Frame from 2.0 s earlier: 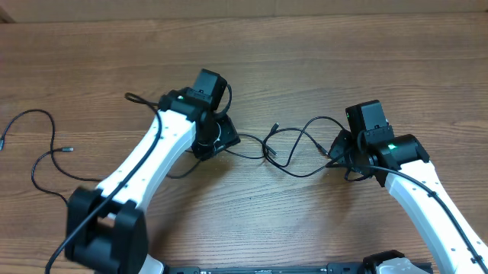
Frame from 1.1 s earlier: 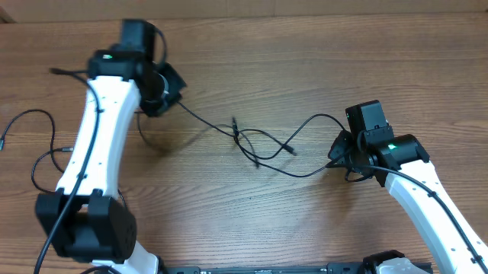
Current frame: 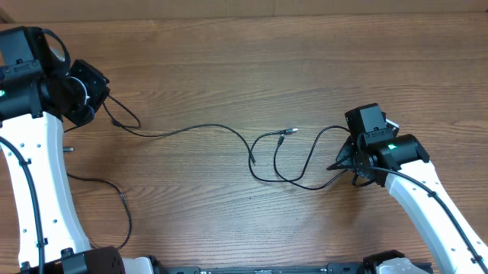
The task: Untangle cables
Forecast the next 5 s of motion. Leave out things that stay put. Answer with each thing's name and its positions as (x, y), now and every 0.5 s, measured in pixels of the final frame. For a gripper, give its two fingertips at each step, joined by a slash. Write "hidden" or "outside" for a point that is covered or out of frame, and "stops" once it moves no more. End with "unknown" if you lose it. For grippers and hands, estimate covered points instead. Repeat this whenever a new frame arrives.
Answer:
black cable with dark plugs: (164, 131) (146, 128) (127, 127) (104, 134) (82, 141) (82, 150) (82, 160) (82, 168) stops
black USB cable: (299, 158) (299, 158) (299, 158) (299, 158) (299, 158) (299, 158) (299, 158) (297, 161) (292, 168) (297, 169) (297, 169)
robot's left gripper: (108, 90)/(108, 90) (134, 90)/(134, 90) outside outside (24, 110)/(24, 109) (27, 114)/(30, 111) (37, 120)/(55, 104) (101, 103)/(120, 91) (213, 102)/(240, 102) (263, 125)/(290, 131) (306, 145)/(333, 156)
robot's right gripper: (356, 161)/(356, 161) (356, 160)/(356, 160) (356, 161)/(356, 161) (356, 161)/(356, 161) (354, 161)/(354, 161) (354, 162)/(354, 162) (354, 162)/(354, 162) (353, 161)/(353, 161) (332, 155)/(353, 166) (354, 155)/(378, 175) (393, 153)/(411, 184)

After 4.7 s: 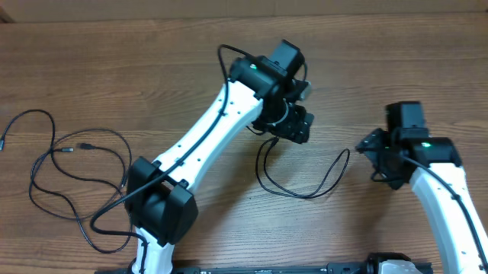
black USB cable: (297, 169) (297, 169) (295, 167) (289, 162) (259, 146) (148, 124) (72, 125) (54, 140) (36, 155) (59, 149) (90, 139)
robot's left gripper: (279, 131)/(306, 139) (321, 150)/(347, 164) (334, 163)/(351, 176) (330, 163)/(330, 163) (293, 117)/(293, 117) (139, 50)/(139, 49) (39, 78)/(39, 78) outside outside outside outside/(12, 95)
robot's right gripper: (365, 149)/(386, 172) (399, 156)/(417, 188) (398, 158)/(417, 189) (397, 159)/(417, 190) (397, 159)/(417, 190) stops

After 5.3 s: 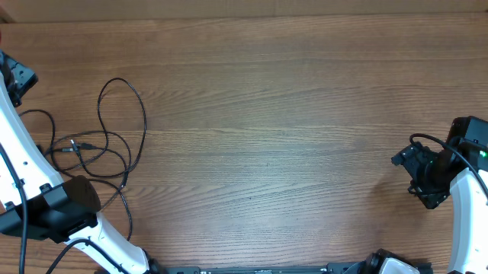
black cable with silver plugs: (65, 177) (65, 177) (65, 177) (65, 177) (65, 177) (65, 177) (63, 178) (56, 181) stops
black cable with dark plugs: (81, 171) (81, 171) (81, 171) (81, 171) (81, 171) (81, 171) (78, 172) (68, 176) stops
black USB cable: (105, 135) (105, 135) (105, 135) (105, 135) (105, 135) (105, 135) (100, 138) (83, 145) stops
robot's left gripper: (2, 112)/(22, 90) (88, 70)/(115, 58) (141, 70)/(165, 68) (160, 87)/(160, 87) (154, 110)/(154, 110) (155, 125)/(155, 125) (144, 143)/(144, 143) (110, 160)/(111, 160) (102, 165)/(102, 165) (85, 98)/(103, 87) (133, 129)/(170, 121)
robot's right gripper: (395, 163)/(417, 192) (382, 149)/(403, 175) (348, 147)/(374, 164) (344, 148)/(371, 163) (344, 150)/(371, 165) (343, 151)/(371, 167) (343, 152)/(371, 167) (343, 152)/(371, 167) (344, 152)/(371, 168) (344, 148)/(373, 163) (313, 145)/(345, 150)

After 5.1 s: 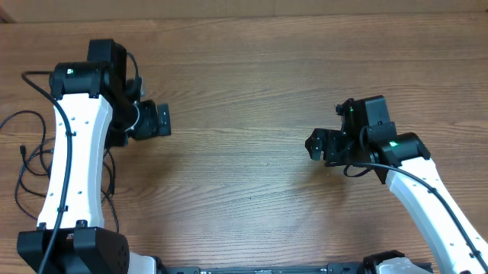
robot's left gripper: (130, 141)/(170, 132) (124, 167)/(166, 156) (115, 176)/(160, 166) (111, 185)/(157, 176) (112, 191)/(158, 181) stops
robot's right gripper: (310, 144)/(342, 148) (318, 125)/(356, 127) (335, 134)/(376, 137) (347, 157)/(389, 157) (347, 157)/(390, 158) (355, 160)/(399, 160) (356, 153)/(401, 147) (350, 153)/(393, 144) (343, 152)/(384, 144) (337, 158)/(375, 151) (337, 158)/(375, 151)

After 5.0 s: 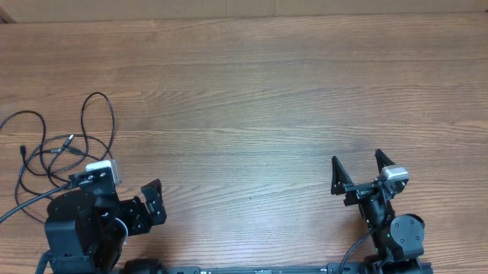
robot's left gripper: (113, 191)/(158, 181) (113, 191)/(158, 181) (113, 191)/(158, 181) (112, 190)/(156, 181) (118, 168)/(160, 163) (120, 150)/(166, 153) (134, 159)/(175, 161) stops

